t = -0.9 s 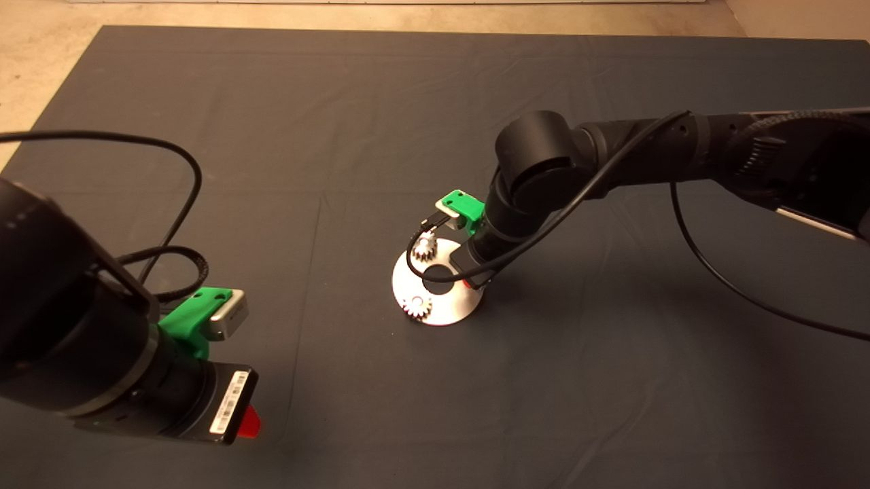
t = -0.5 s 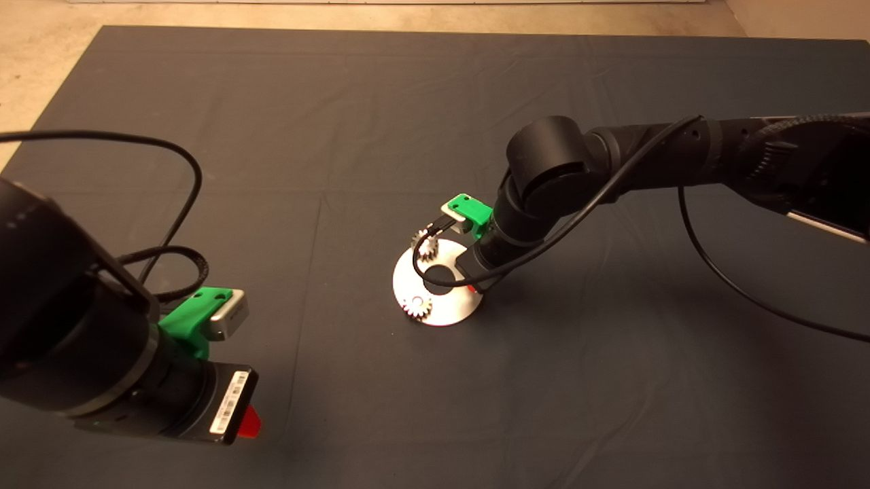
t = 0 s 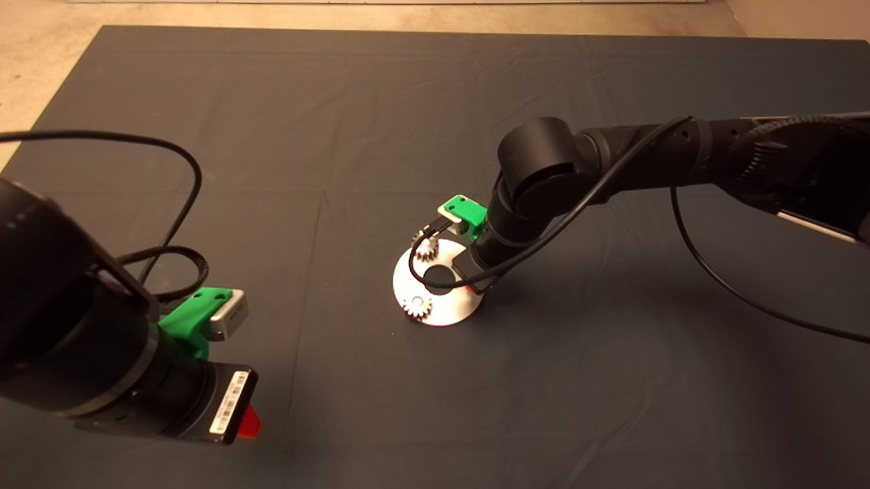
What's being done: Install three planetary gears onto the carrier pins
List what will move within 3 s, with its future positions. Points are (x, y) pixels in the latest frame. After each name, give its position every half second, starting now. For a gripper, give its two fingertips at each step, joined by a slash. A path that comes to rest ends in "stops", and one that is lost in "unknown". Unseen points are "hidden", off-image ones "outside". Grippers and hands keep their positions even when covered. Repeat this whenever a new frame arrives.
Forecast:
robot's left gripper: (195, 432)/(246, 434) (195, 432)/(246, 434) (195, 432)/(246, 434) (195, 432)/(246, 434) (191, 432)/(251, 434) (190, 434)/(262, 437) (190, 445)/(276, 441)
robot's right gripper: (472, 285)/(490, 271) (470, 283)/(488, 269) (470, 282)/(488, 269) (466, 291)/(487, 273) (556, 248)/(589, 227) (633, 352)/(688, 346) (640, 371)/(706, 367)

